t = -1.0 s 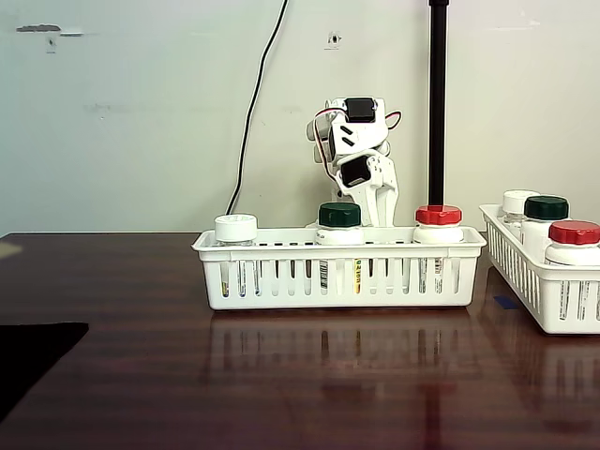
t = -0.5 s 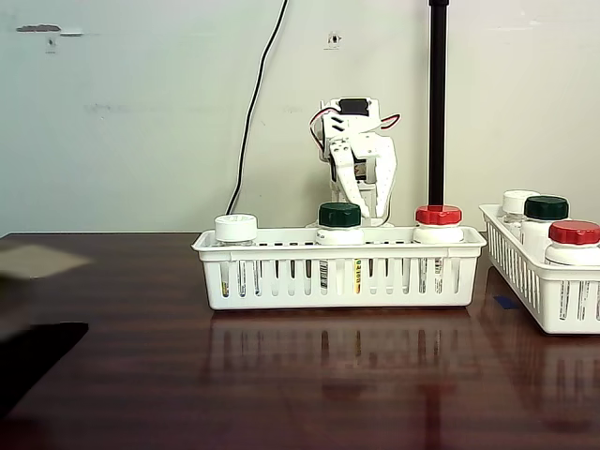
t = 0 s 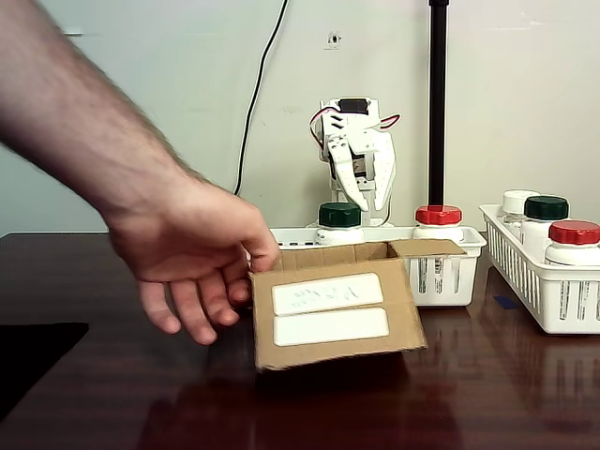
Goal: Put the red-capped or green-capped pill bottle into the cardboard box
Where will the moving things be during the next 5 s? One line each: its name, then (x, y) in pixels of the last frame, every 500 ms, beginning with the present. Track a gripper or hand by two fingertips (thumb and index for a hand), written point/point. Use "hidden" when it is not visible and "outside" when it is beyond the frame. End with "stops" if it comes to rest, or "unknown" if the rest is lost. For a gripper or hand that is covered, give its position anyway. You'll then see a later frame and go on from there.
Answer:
red-capped white pill bottle: (573, 273) (573, 273) (573, 273) (573, 273) (578, 225) (357, 197) (316, 291) stops
green-capped white pill bottle: (339, 250) (339, 250) (339, 250) (339, 250) (339, 250) (339, 250) (339, 250) (343, 249) (361, 231) (363, 183) (363, 182)
white robot gripper: (366, 211)/(378, 210) (362, 209)/(375, 208) (329, 199)/(366, 201) (296, 189)/(357, 195) (290, 195)/(355, 196) (302, 200)/(366, 204) (308, 214)/(374, 217) (313, 225)/(376, 226) (337, 213)/(387, 212) (340, 161)/(392, 162) (341, 160)/(396, 164)
human hand: (259, 271)/(240, 297) (230, 219)/(186, 240) (375, 201)/(371, 206) (520, 184)/(556, 173) (589, 215)/(598, 192) (341, 163)/(375, 144) (314, 260)/(349, 248) (232, 202)/(278, 190) outside outside outside

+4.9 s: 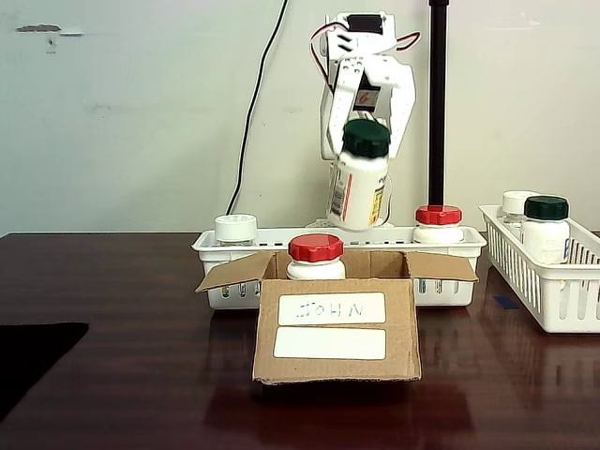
cardboard box labeled JOHN: (337, 316) (337, 316) (337, 316) (337, 316) (337, 316) (336, 316) (331, 317) (177, 288) (35, 287) (7, 300) (7, 300)
red-capped white pill bottle: (316, 291) (318, 291) (314, 291) (314, 291) (314, 291) (313, 291) (309, 291) (157, 263) hidden hidden hidden
green-capped white pill bottle: (360, 175) (377, 207) (376, 256) (374, 269) (369, 275) (366, 278) (362, 278) (223, 249) hidden hidden hidden
white robot gripper: (337, 155)/(392, 157) (358, 183)/(413, 191) (359, 235)/(413, 242) (358, 237)/(407, 242) (363, 174)/(388, 177) (359, 142)/(369, 144) (348, 169)/(360, 171) (350, 209)/(361, 209) (361, 235)/(377, 234) (369, 240)/(386, 238) (373, 239)/(386, 238)

